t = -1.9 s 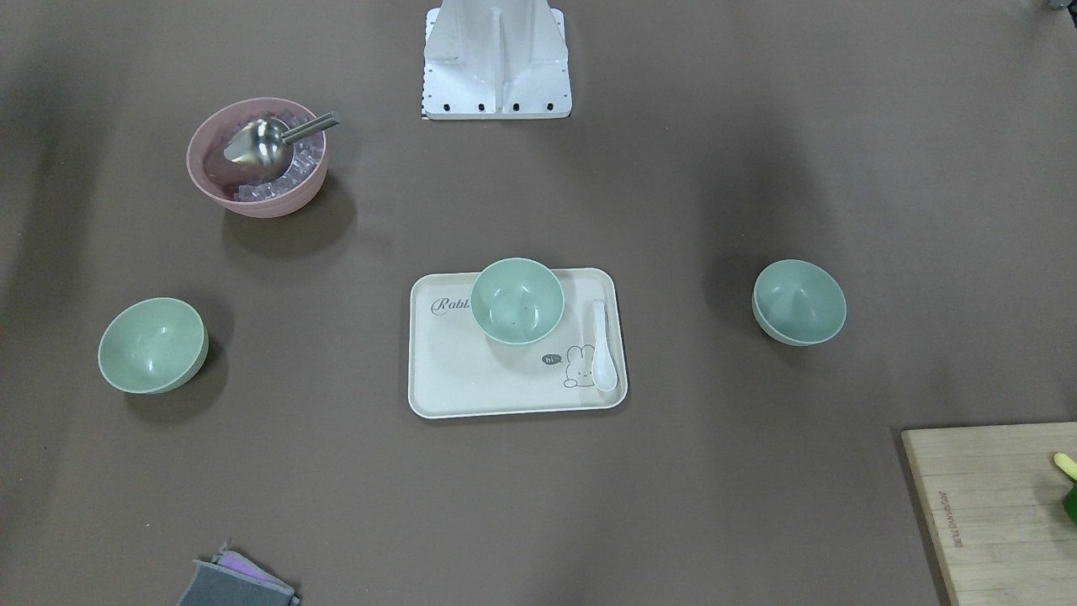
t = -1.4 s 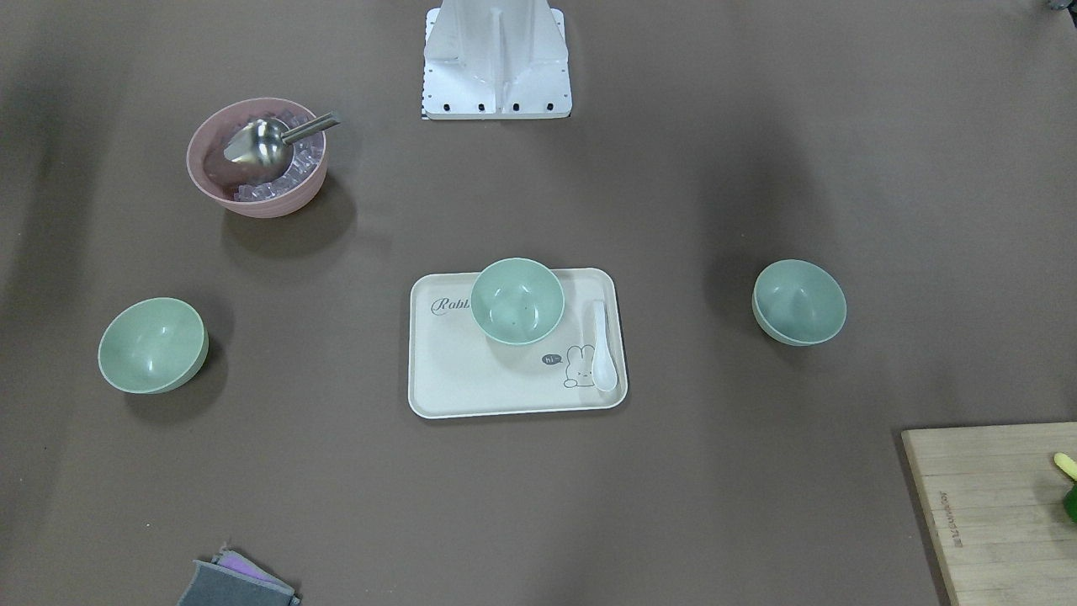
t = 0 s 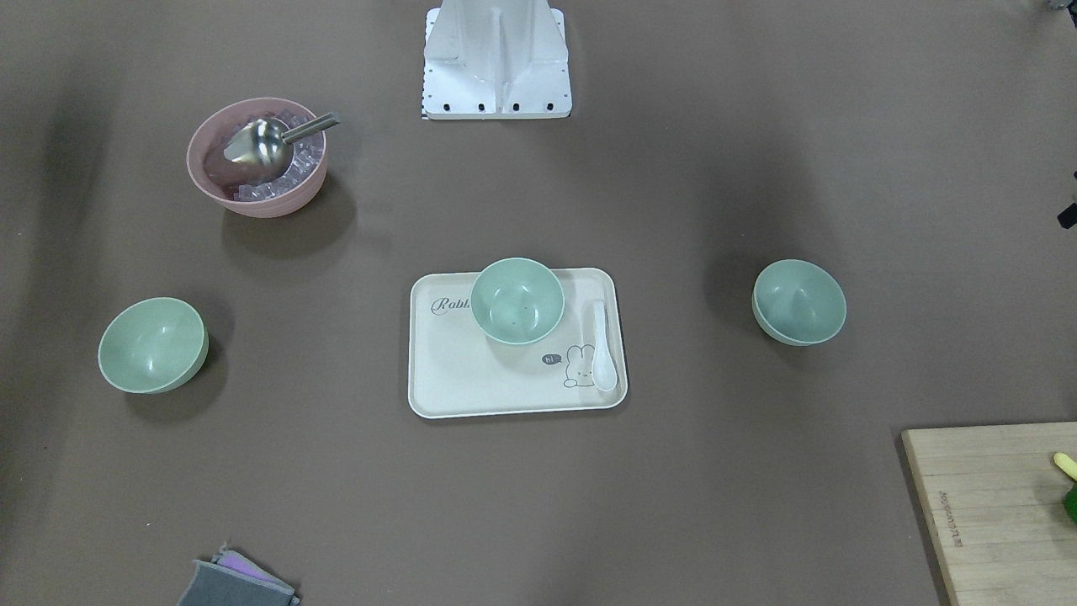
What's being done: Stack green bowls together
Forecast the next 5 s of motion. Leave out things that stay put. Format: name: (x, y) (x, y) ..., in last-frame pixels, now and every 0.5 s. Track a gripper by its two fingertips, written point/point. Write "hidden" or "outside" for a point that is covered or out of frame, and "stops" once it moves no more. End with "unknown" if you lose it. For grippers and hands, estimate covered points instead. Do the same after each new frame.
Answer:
green bowl: (799, 303) (799, 303) (799, 303) (799, 303) (798, 303) (722, 299) (644, 295) (568, 292) (522, 297) (516, 294) (513, 297)
robot's left gripper: outside/(1061, 226) (977, 286)/(917, 265) (889, 308)/(836, 296) (848, 311)/(832, 308) (844, 313)/(835, 311) (824, 314)/(821, 313) (743, 319)/(740, 318) (621, 304)/(618, 304) (574, 306)/(571, 305) (566, 300)/(563, 300) (564, 303)/(562, 303)
robot's right gripper: outside outside (29, 270)/outside (35, 277)/outside (36, 278)/outside (38, 278)/outside stops

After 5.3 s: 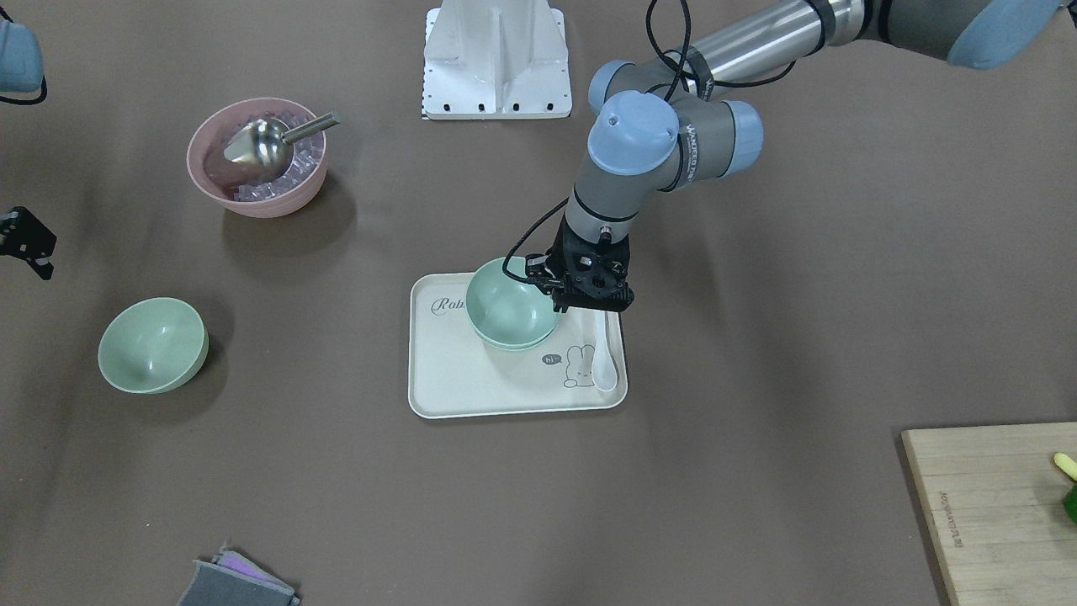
robot's left gripper: (562, 310)/(559, 309) (562, 311)/(559, 310) (561, 310)/(558, 310) (561, 310)/(558, 310) (564, 310)/(555, 309) (598, 298)/(541, 289) (754, 299)/(688, 281) (958, 294)/(888, 272) (1002, 287)/(935, 271) stops
robot's right gripper: (46, 277)/outside (46, 276)/outside (45, 277)/outside (46, 277)/outside (47, 278)/outside (49, 280)/outside (63, 295)/outside (113, 332)/(39, 338) (137, 340)/(72, 341) (122, 340)/(80, 340) (122, 347)/(91, 348)

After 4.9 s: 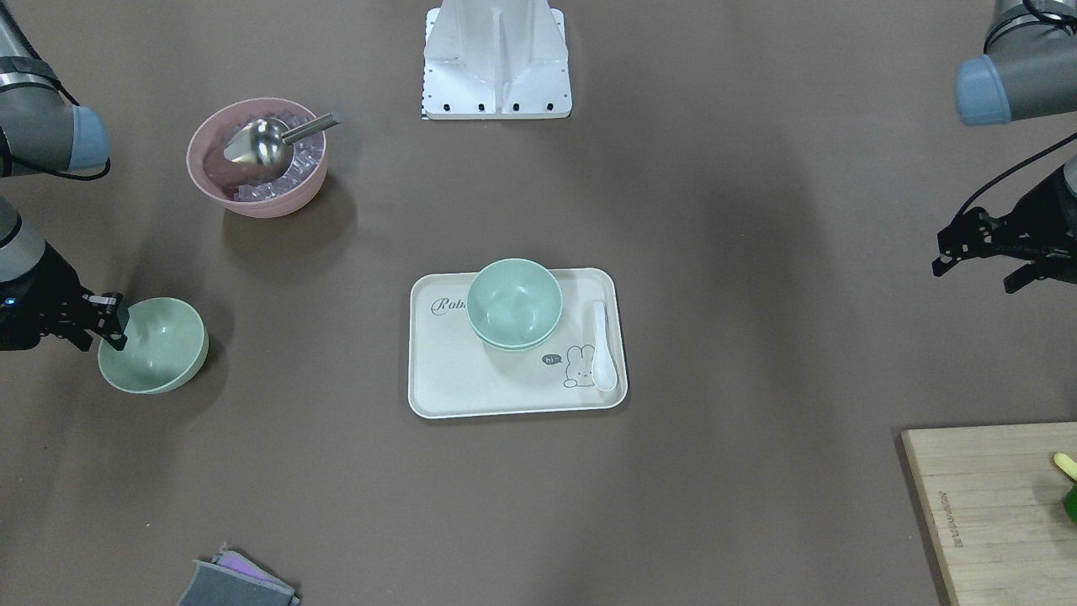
green bowl: (153, 347) (155, 345) (216, 337) (289, 327) (362, 317) (422, 308) (483, 300) (518, 295) stops
robot's left gripper: (1006, 287)/(938, 271) (1006, 287)/(939, 272) (1005, 288)/(938, 273) (1018, 289)/(951, 276) outside/(1062, 260) outside stops
robot's right gripper: (121, 346)/(87, 348) (110, 349)/(107, 349) (127, 349)/(124, 350) (201, 348)/(198, 348) (317, 314)/(314, 314) (426, 279)/(423, 278) (472, 280)/(469, 279) stops

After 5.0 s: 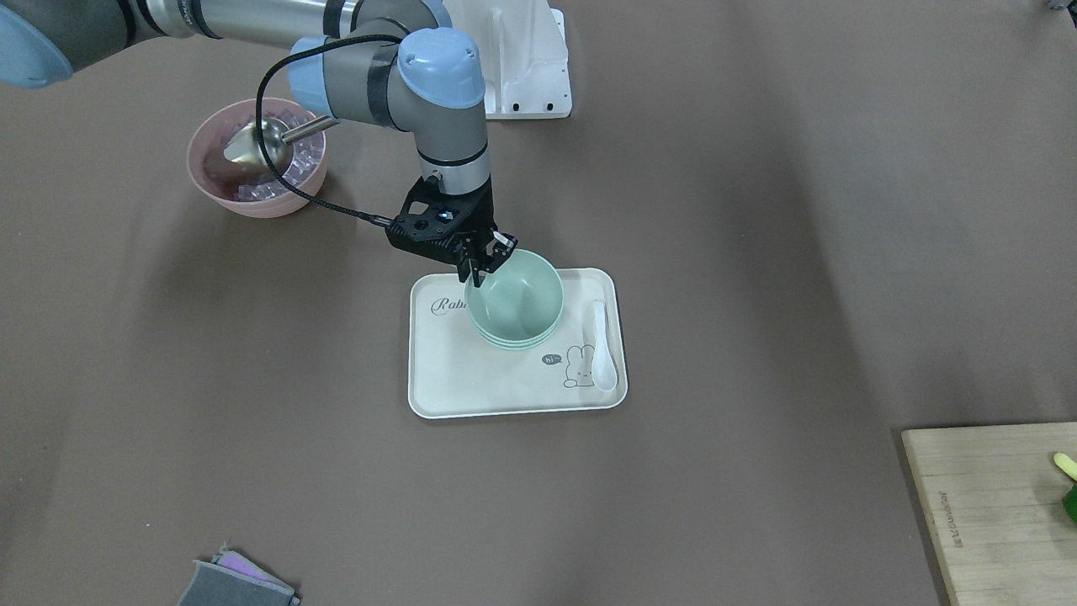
robot's right gripper: (474, 283)/(466, 281) (488, 293)/(436, 279) (378, 327)/(310, 317) (149, 330)/(66, 335) outside outside outside outside outside outside outside

